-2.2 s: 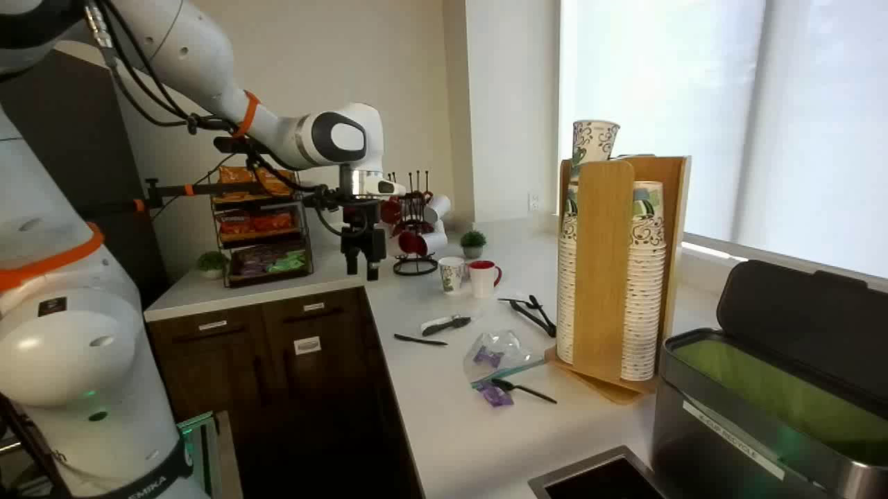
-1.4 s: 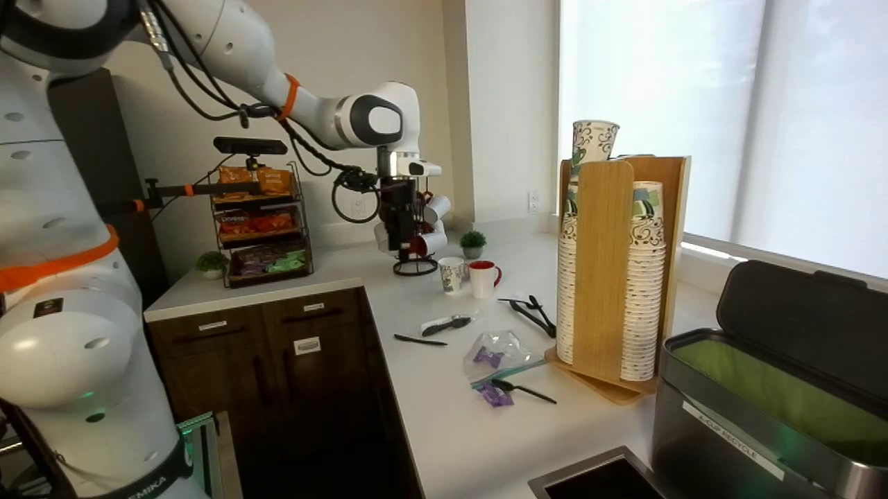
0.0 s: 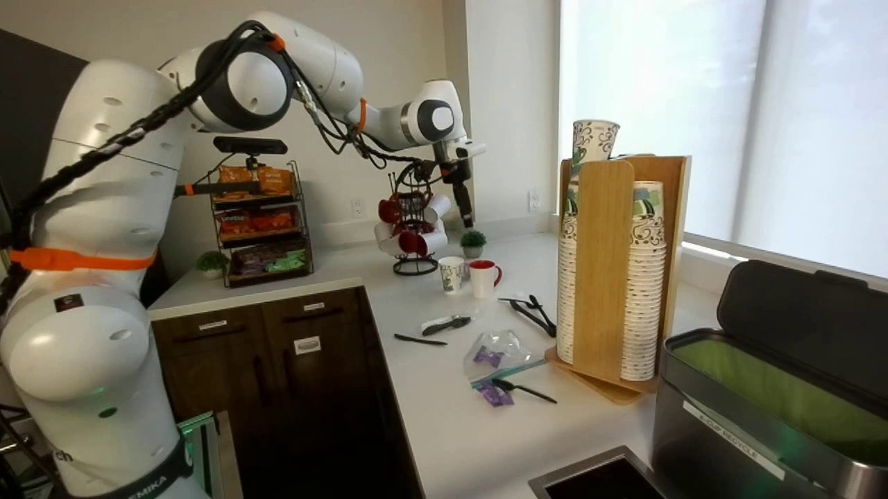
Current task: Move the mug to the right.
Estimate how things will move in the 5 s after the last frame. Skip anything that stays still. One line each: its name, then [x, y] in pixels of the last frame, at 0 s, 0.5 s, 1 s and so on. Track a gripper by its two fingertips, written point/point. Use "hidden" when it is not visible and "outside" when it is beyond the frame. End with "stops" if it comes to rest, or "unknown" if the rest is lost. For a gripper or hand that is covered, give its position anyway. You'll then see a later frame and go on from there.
gripper: [470, 227]/[466, 218] [480, 241]/[475, 231] [480, 241]/[476, 231] [481, 257]/[477, 246] [484, 259]/[481, 247] [487, 268]/[483, 252] [486, 270]/[482, 254] [481, 274]/[478, 258] [480, 283]/[478, 268] stops

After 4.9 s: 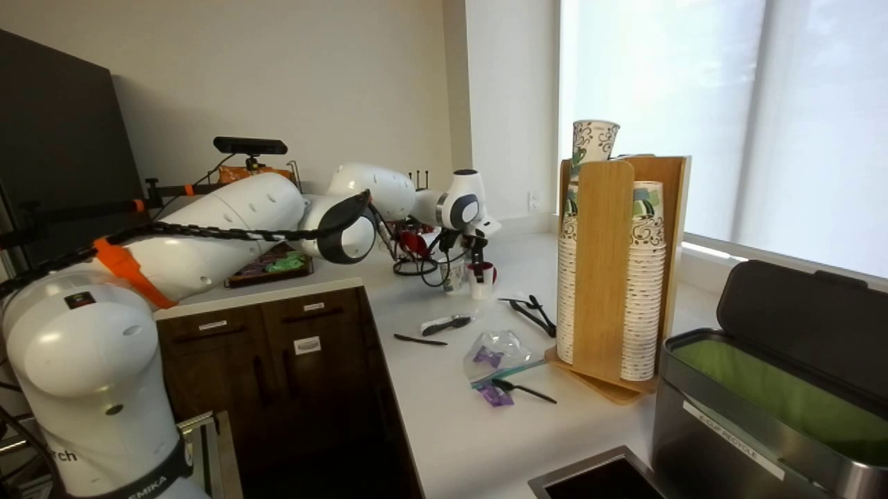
white mug with red handle: [481, 280] [481, 281] [482, 283] [488, 282] [495, 278] [499, 273] [493, 276] [488, 282] [488, 291] [490, 301] [489, 309]
gripper: [481, 282]/[481, 273] [483, 278]/[483, 276] [482, 278]/[482, 277] [487, 277]/[487, 276] [493, 276]/[493, 275] [497, 271]/[497, 269] [487, 272]/[487, 270] [484, 280]/[484, 278] [487, 291]/[487, 289] [486, 300]/[486, 298] [484, 309]/[484, 307]

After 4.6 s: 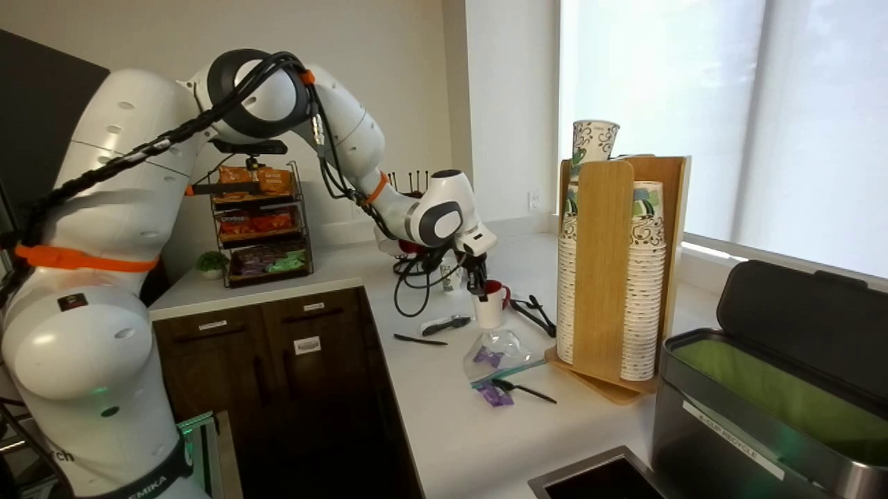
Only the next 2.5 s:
white mug with red handle: [490, 304] [489, 310] [488, 317] stops
gripper: [484, 300]/[485, 298] [485, 311]/[485, 309] [484, 317]/[484, 315] [482, 319]/[482, 317] [482, 319]/[485, 309] [473, 309]/[477, 287]

